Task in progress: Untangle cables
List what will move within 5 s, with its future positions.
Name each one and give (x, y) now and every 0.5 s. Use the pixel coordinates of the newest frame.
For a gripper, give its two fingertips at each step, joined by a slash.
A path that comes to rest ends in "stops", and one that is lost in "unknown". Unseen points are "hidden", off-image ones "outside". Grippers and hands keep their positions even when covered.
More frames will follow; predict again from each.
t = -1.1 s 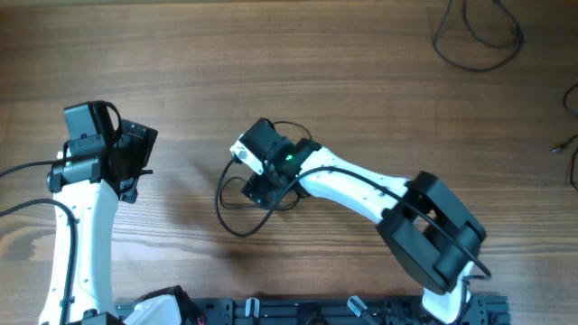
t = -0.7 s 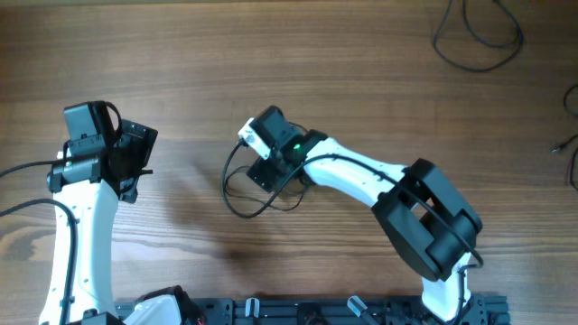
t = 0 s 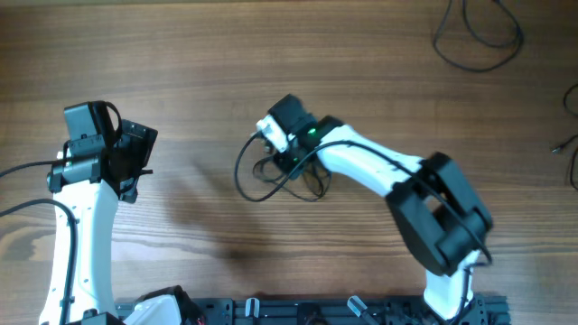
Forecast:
thin black cable: (291, 172) (464, 113) (479, 126) stops
robot's left gripper: (132, 180)/(147, 137) (133, 180)/(148, 137) (132, 180)/(148, 137) (133, 180)/(148, 137) (133, 180)/(148, 137) (133, 180)/(148, 137) (133, 180)/(148, 137) (133, 180)/(148, 137) (134, 172)/(152, 129) (126, 232)/(152, 208) (143, 176)/(178, 164)
robot's right gripper: (287, 157)/(287, 156) (496, 85)/(496, 85) (474, 87)/(518, 102) (506, 148)/(576, 159) (473, 237)/(540, 252) (427, 172)/(488, 154) (415, 167)/(467, 159) (418, 167)/(469, 163) stops

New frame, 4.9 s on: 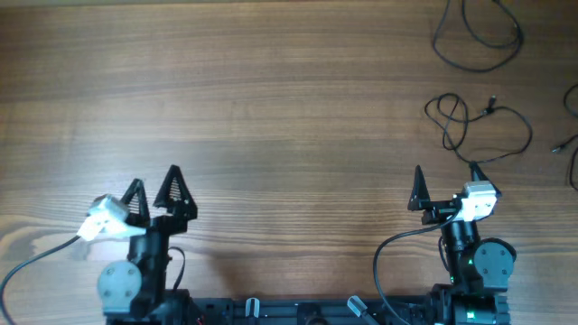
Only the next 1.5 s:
robot's left gripper: (139, 179)/(174, 166) (158, 173)/(204, 172) stops

